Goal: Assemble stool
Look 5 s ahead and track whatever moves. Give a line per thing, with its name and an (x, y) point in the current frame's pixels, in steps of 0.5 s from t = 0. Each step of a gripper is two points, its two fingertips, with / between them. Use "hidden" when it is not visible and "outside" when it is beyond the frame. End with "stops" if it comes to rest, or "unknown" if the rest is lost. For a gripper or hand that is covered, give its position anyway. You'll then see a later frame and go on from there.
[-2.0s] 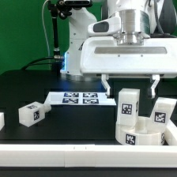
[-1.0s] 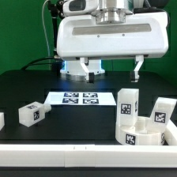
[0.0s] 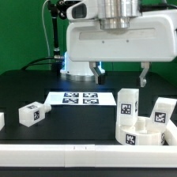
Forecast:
white stool leg with tags: (127, 109) (127, 109) (127, 109) (126, 108) (127, 109) (131, 110) (134, 110) (136, 111) (138, 111) (139, 111) (140, 111)
white stool leg with tags: (161, 116) (161, 116) (161, 116) (160, 116) (161, 116) (162, 115) (162, 114) (162, 114) (162, 112) (161, 111) (161, 110)
gripper: (104, 85)/(137, 87) (104, 89)/(137, 91) (109, 97)/(142, 99) (116, 98)/(133, 99) (116, 98)/(133, 99) (121, 97)/(133, 101) (127, 98)/(130, 102) (132, 97)/(129, 102) (137, 97)/(130, 102) (142, 90)/(131, 99) (140, 84)/(138, 91)

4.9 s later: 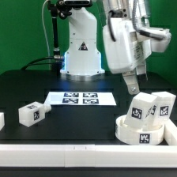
white stool leg with tags: (140, 111) (140, 111) (140, 111) (140, 111) (140, 111) (140, 112) (140, 112) (139, 112) (139, 112) (138, 113) (137, 114)
gripper: (142, 84)/(137, 92) (135, 84)/(148, 90) (129, 87)/(153, 89) (123, 88)/(157, 87) (123, 93)/(158, 89) (125, 96)/(156, 90) (128, 98)/(150, 91) (125, 105)/(140, 98) (128, 105)/(137, 100) (126, 104)/(138, 101) (123, 105)/(140, 103)

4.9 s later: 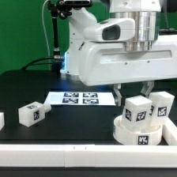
white stool leg with tags: (136, 114) (139, 114) (141, 114) (143, 114) (145, 113) (149, 112) (152, 112) stops
white stool leg with tags: (159, 110) (157, 109) (155, 107) (152, 106) (147, 105) (138, 105) (132, 105) stops
gripper: (124, 105)/(139, 103) (129, 104)/(147, 104) (138, 103)/(154, 105) (142, 102)/(155, 106) (153, 102)/(158, 106) (163, 102)/(160, 107) (167, 101)/(163, 108) (170, 90)/(168, 99) (164, 91)/(174, 99) (160, 88)/outside (152, 90)/outside

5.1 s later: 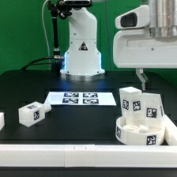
white stool leg with tags: (152, 111) (152, 111) (152, 111) (152, 111) (152, 111) (152, 111) (151, 111) (152, 111) (154, 111) (157, 111) (159, 110)
gripper: (152, 89)/outside (148, 91)/outside (149, 95)/outside (153, 98)/(174, 92) (155, 101)/(168, 94) (152, 107)/(166, 99) (155, 105)/(162, 101) (153, 105)/(164, 102) (149, 104)/(166, 103) (151, 102)/(168, 103) (151, 101)/(167, 104)

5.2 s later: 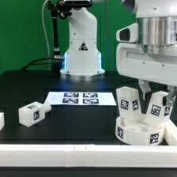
gripper: (152, 101)/(166, 105) (153, 101)/(161, 105) (157, 102)/(158, 106) (157, 100)/(158, 107) (142, 94)/(152, 101) (134, 97)/(148, 104) (122, 94)/(139, 101) (110, 98)/(139, 102) (103, 100)/(136, 100) (58, 106)/(90, 105) (50, 106)/(81, 105)

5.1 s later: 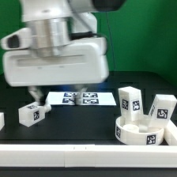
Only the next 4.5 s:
white stool leg with tags: (33, 113) (33, 113) (33, 113) (33, 113) (33, 113) (33, 113) (33, 113) (33, 113) (34, 113) (41, 106)
gripper: (38, 105)/(67, 105) (13, 101)/(41, 102) (11, 106)/(34, 108) (14, 107)/(37, 109) (15, 105)/(37, 106) (20, 104)/(41, 108) (17, 106)/(38, 110) (17, 112)/(37, 117) (21, 115)/(32, 118) (26, 114)/(36, 116)

